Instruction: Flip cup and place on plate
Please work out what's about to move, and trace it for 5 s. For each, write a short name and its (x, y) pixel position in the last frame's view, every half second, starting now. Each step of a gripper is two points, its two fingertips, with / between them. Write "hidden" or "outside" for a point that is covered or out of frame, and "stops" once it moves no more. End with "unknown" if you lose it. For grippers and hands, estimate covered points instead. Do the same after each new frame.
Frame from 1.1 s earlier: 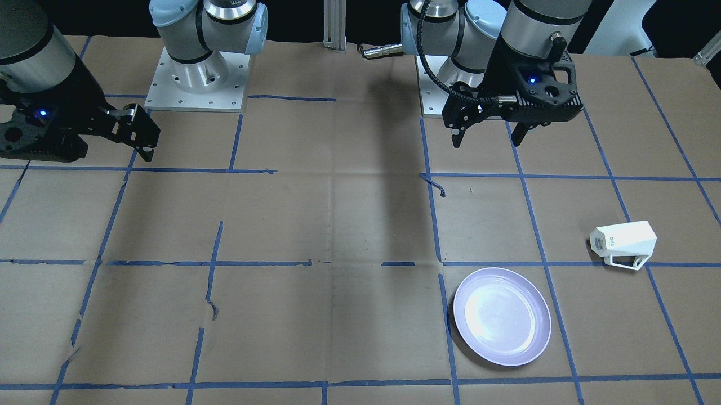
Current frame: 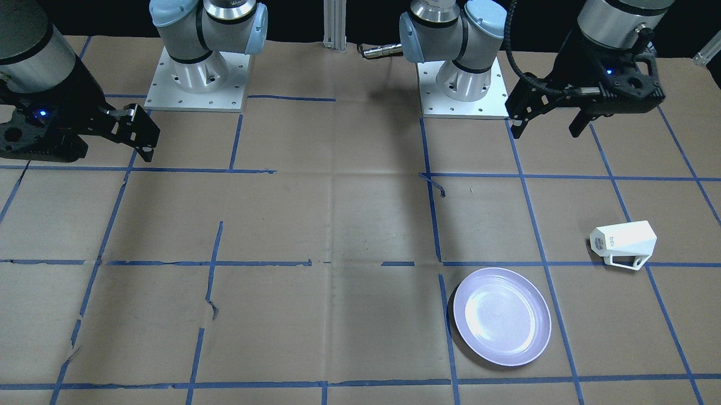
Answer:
white faceted cup: (624, 243) (624, 243) (624, 243) (624, 243) (624, 243) (624, 243) (625, 243) (631, 244) (635, 243) (622, 250) (565, 278)
robot's left gripper: (570, 135)/(516, 136) (634, 131)/(581, 129) (690, 149)/(645, 140) (706, 189)/(676, 174) (699, 222)/(678, 207) (669, 234)/(654, 220) (644, 233)/(636, 222) (640, 228)/(638, 225) (653, 223)/(652, 222) (625, 224)/(624, 223) (558, 253)/(557, 252)

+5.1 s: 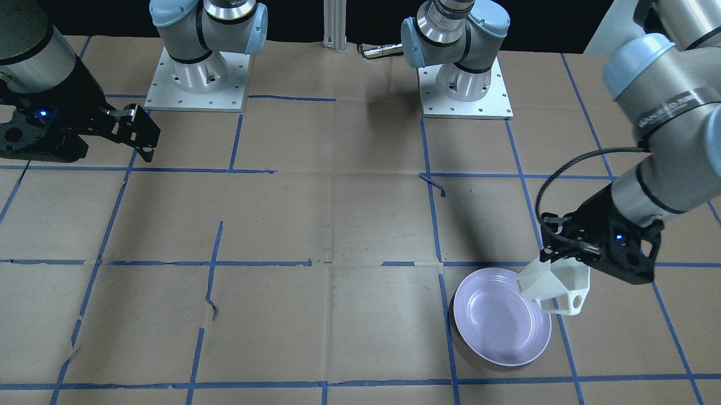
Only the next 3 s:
white faceted cup: (554, 283) (536, 288) (519, 292) (503, 296) stops
robot's left gripper: (548, 258)/(546, 257) (511, 274)/(510, 274) (500, 277)/(497, 276) (509, 281)/(488, 273) (525, 252)/(476, 242) (506, 190)/(450, 183) (506, 153)/(450, 148)

